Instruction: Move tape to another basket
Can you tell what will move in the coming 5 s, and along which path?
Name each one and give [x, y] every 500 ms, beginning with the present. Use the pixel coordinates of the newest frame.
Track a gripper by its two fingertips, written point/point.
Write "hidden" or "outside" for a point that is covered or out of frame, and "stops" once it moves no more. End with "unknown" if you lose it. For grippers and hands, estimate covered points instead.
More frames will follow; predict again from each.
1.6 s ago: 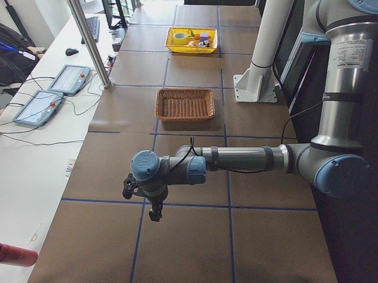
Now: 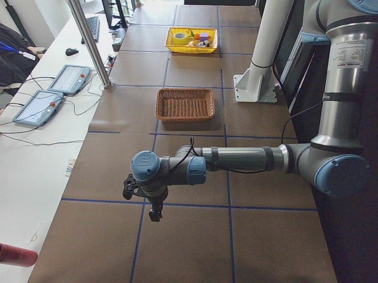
yellow tape roll: [180, 39] [180, 39] [180, 39] [180, 39] [180, 39] [180, 39] [180, 39] [180, 39] [180, 38] [179, 34] [177, 31]
robot's left gripper: [160, 216]/[165, 195] [160, 216]/[165, 194] [160, 215]/[165, 193] [159, 214]/[164, 192] [159, 213]/[164, 192] [158, 212]/[164, 190] [158, 212]/[164, 190] [158, 212]/[164, 190] [157, 210]/[163, 189] [157, 208]/[163, 186] [157, 206]/[163, 184]
robot's right gripper: [186, 2]/outside [182, 3]/outside [179, 9]/[180, 6] [179, 24]/[180, 19] [179, 33]/[179, 27] [178, 37]/[179, 31] [179, 38]/[179, 32] [180, 39]/[180, 34] [180, 40]/[181, 34] [181, 39]/[181, 38] [178, 34]/[179, 33]

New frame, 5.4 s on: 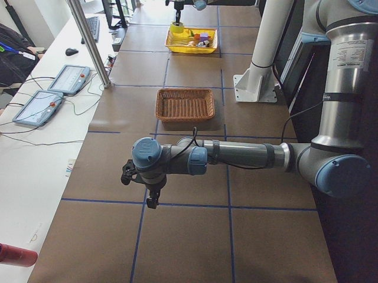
yellow tape roll: [177, 28] [181, 33] [186, 38] [190, 44] [203, 44] [214, 43] [218, 43] [222, 42] [222, 44] stops
robot's left gripper: [157, 203]/[163, 182] [157, 178]/[162, 158] [168, 137]/[168, 120] [178, 110]/[175, 93] [191, 89]/[186, 72] [202, 67]/[196, 52] [210, 54]/[205, 40] [216, 50]/[209, 36] [219, 47]/[212, 34] [219, 46]/[213, 34] [218, 42]/[215, 37]
robot's right gripper: [176, 28]/[176, 27] [177, 36]/[177, 35] [181, 42]/[182, 42] [191, 49]/[191, 50] [201, 50]/[202, 51] [216, 50]/[216, 52] [221, 49]/[221, 52] [220, 51]/[221, 53] [220, 55]/[220, 58] stops

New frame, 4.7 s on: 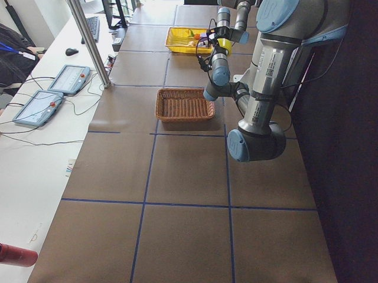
yellow tape roll: [223, 47] [223, 47] [223, 47] [216, 55] [209, 63] [201, 75] [194, 87] [186, 99] [186, 103] [187, 107] [187, 107]
robot's left gripper: [219, 46]/[213, 34] [217, 39]/[217, 39] [217, 40]/[217, 39] [216, 44]/[216, 43] [205, 55]/[205, 54] [196, 69]/[196, 69] [189, 84]/[189, 83] [185, 95]/[185, 95] [187, 99]/[187, 99] [187, 104]/[186, 96] [179, 105]/[180, 94]
robot's right gripper: [221, 56]/[221, 58] [220, 53]/[222, 60] [220, 50]/[222, 60] [213, 48]/[215, 58] [191, 50]/[194, 55] [178, 50]/[181, 49] [173, 45]/[175, 39] [172, 35]/[171, 28] [172, 29]/[171, 22] [173, 28]/[172, 22] [176, 22]/[174, 16]

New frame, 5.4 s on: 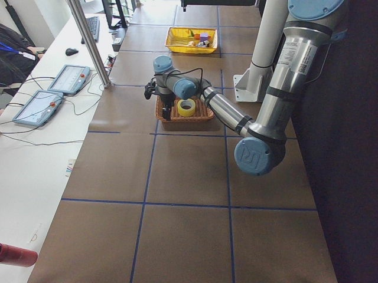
robot's left gripper: [169, 120]/[173, 107] [162, 160]/[167, 143] [166, 191]/[168, 171] [164, 203]/[167, 182] [164, 205]/[168, 184] [164, 207]/[168, 186] [165, 211]/[169, 190] stops
robot's right gripper: [183, 13]/[181, 8] [187, 5]/[185, 1] [187, 3]/outside [188, 4]/outside [188, 4]/outside [189, 4]/[188, 0] [189, 3]/outside [187, 2]/outside stops

